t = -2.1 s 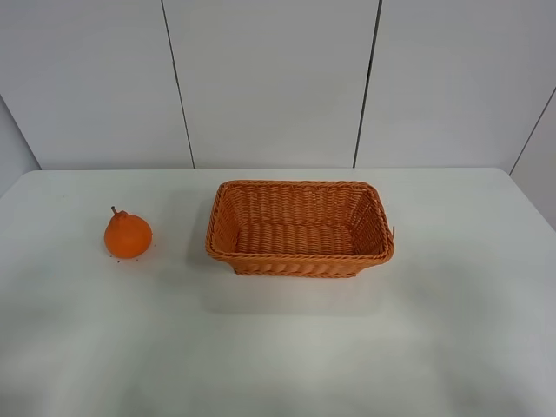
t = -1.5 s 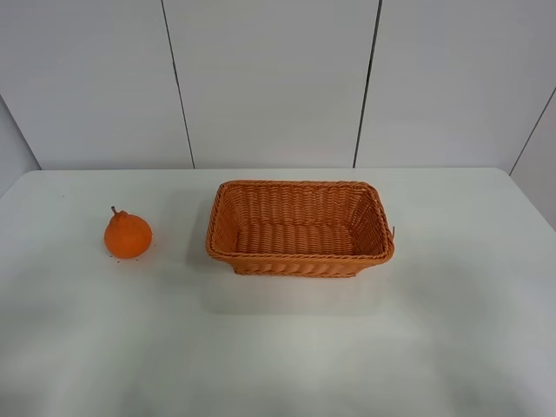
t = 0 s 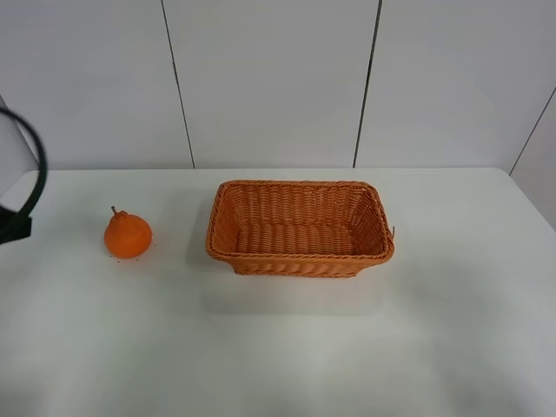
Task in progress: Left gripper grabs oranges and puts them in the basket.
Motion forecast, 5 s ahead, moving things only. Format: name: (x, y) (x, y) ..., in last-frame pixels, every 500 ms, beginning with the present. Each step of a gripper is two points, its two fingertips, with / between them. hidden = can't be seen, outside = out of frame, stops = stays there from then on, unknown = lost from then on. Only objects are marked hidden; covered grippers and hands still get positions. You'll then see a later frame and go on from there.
orange with stem: (128, 235) (128, 235) (128, 235) (125, 237) (121, 239) (118, 241) (110, 224) (102, 208) (138, 189) (229, 186) (259, 198)
black left gripper: outside (105, 195)/(50, 193) (130, 235)/(83, 233) (129, 237)/(91, 232) (128, 239)/(100, 232) (127, 241)/(108, 231) (116, 221)/(100, 212) (106, 201)/(90, 192) (141, 182)/(126, 174) (231, 180)/(219, 172) (263, 192)/(250, 183)

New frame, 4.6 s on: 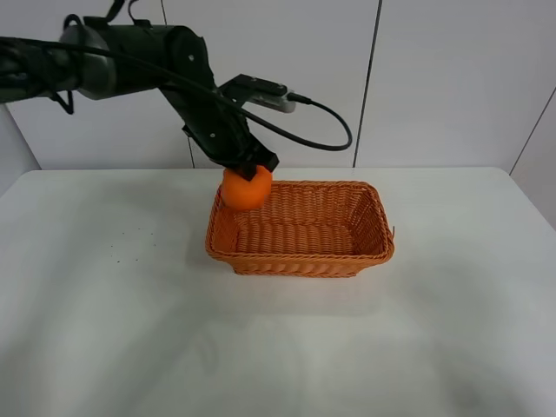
orange with stem: (247, 186) (262, 201) (278, 216) (294, 231) (304, 237) stops
black left gripper: (249, 180)/(237, 171) (266, 196)/(254, 187) (283, 211)/(270, 202) (300, 227)/(287, 217) (316, 235)/(276, 216) (315, 222)/(273, 202) (290, 202)/(247, 183) (231, 173)/(186, 158) (173, 144)/(125, 133) (114, 137)/(64, 131) (82, 129)/(28, 128)

